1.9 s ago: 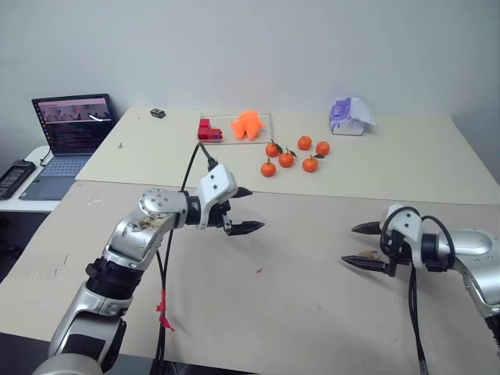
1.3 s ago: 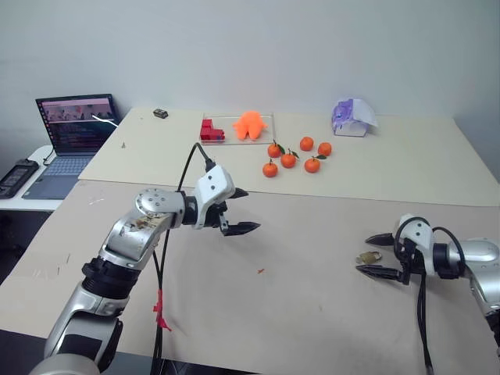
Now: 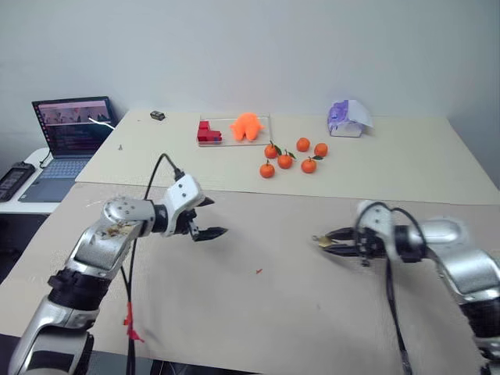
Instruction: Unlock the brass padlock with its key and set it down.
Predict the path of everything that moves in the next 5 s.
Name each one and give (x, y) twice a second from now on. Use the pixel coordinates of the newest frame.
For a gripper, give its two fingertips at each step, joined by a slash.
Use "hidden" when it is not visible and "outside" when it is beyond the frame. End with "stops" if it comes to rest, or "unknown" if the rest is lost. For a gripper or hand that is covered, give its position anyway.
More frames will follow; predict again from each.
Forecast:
brass padlock: (327, 241) (280, 237) (281, 224) (287, 219) (293, 221) (295, 220) (294, 220) (293, 221) (292, 221) (291, 225) (292, 225)
small silver key: (316, 238) (268, 235) (268, 222) (272, 216) (279, 218) (282, 216) (281, 217) (280, 218) (278, 219) (277, 224) (278, 223)
left gripper: (215, 202)/(228, 230) (214, 207)/(229, 232) (229, 220)/(245, 234) (252, 216)/(262, 225) (261, 213)/(271, 221) (267, 213)/(277, 222) (271, 214)/(278, 221) (275, 216)/(280, 220) (279, 217)/(281, 220) (278, 221)/(279, 224) (277, 224)/(282, 230)
right gripper: (325, 236)/(322, 248) (277, 230)/(276, 244) (277, 217)/(276, 231) (283, 211)/(280, 226) (289, 213)/(286, 228) (291, 212)/(288, 227) (291, 212)/(287, 227) (289, 213)/(286, 228) (288, 213)/(285, 228) (286, 217)/(283, 232) (287, 217)/(284, 233)

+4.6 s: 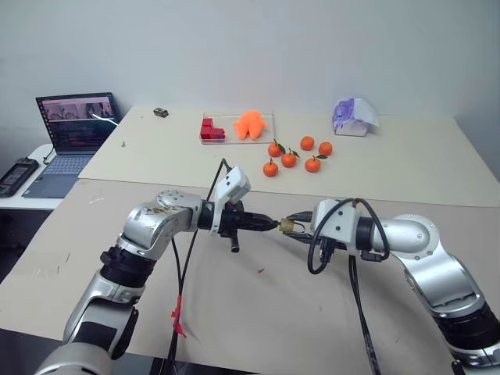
brass padlock: (291, 226) (292, 225) (294, 224) (295, 223) (302, 223) (306, 226) (297, 226) (291, 228) (291, 226) stops
small silver key: (277, 224) (278, 223) (279, 221) (280, 219) (287, 219) (292, 223) (283, 224) (277, 227) hidden hidden hidden
left gripper: (277, 222)/(279, 225) (277, 224)/(282, 232) (275, 227)/(283, 238) (275, 228)/(283, 236) (286, 224)/(291, 228) (288, 223)/(291, 226) (288, 222)/(291, 225) (288, 221)/(292, 224) (287, 220)/(290, 222) (289, 220)/(292, 223) (291, 221)/(295, 225)
right gripper: (286, 217)/(283, 233) (288, 217)/(284, 233) (289, 216)/(286, 232) (291, 214)/(288, 230) (298, 214)/(295, 230) (301, 217)/(298, 233) (291, 217)/(288, 234) (285, 218)/(282, 235) (286, 216)/(283, 233) stops

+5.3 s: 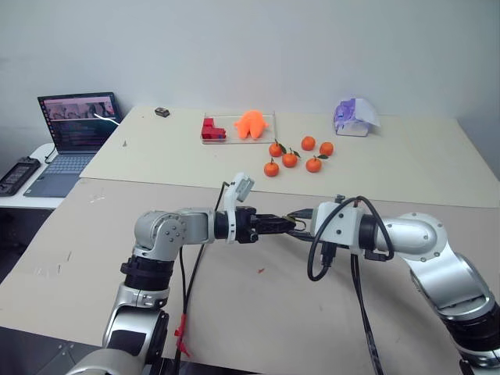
brass padlock: (292, 223) (292, 223) (284, 223) (282, 216) (286, 211) (291, 206) (294, 207) (297, 210) (295, 214) (291, 213) (287, 210)
left gripper: (292, 222)/(296, 226) (293, 221)/(297, 225) (286, 220)/(290, 224) (282, 214)/(286, 217) (286, 209)/(290, 211) (290, 203)/(293, 205) (293, 203)/(296, 205) (295, 206)/(298, 209) (295, 210)/(298, 213) (291, 209)/(293, 212) (287, 206)/(290, 209)
right gripper: (287, 214)/(284, 231) (287, 214)/(284, 231) (292, 203)/(284, 240) (321, 200)/(313, 212) (314, 209)/(309, 217) (307, 218)/(304, 222) (302, 215)/(300, 218) (298, 207)/(297, 209) (301, 202)/(298, 204) (297, 206)/(295, 209) (294, 206)/(292, 209)

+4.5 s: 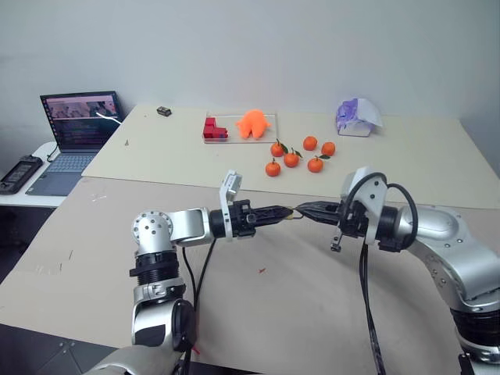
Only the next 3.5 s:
brass padlock: (291, 213) (287, 210) (279, 211) (263, 218) (263, 231) (273, 245) (277, 255) (283, 257)
left gripper: (291, 209)/(293, 212) (287, 206)/(290, 209) (279, 208)/(283, 211) (262, 217)/(266, 219) (261, 228)/(265, 232) (269, 239)/(275, 243) (261, 245)/(266, 248) (224, 196)/(237, 222)
right gripper: (297, 206)/(295, 209) (294, 206)/(292, 209) (296, 204)/(294, 207) (304, 199)/(298, 216) (308, 194)/(297, 231) (313, 194)/(300, 230) (318, 192)/(303, 228) (314, 218)/(304, 250)

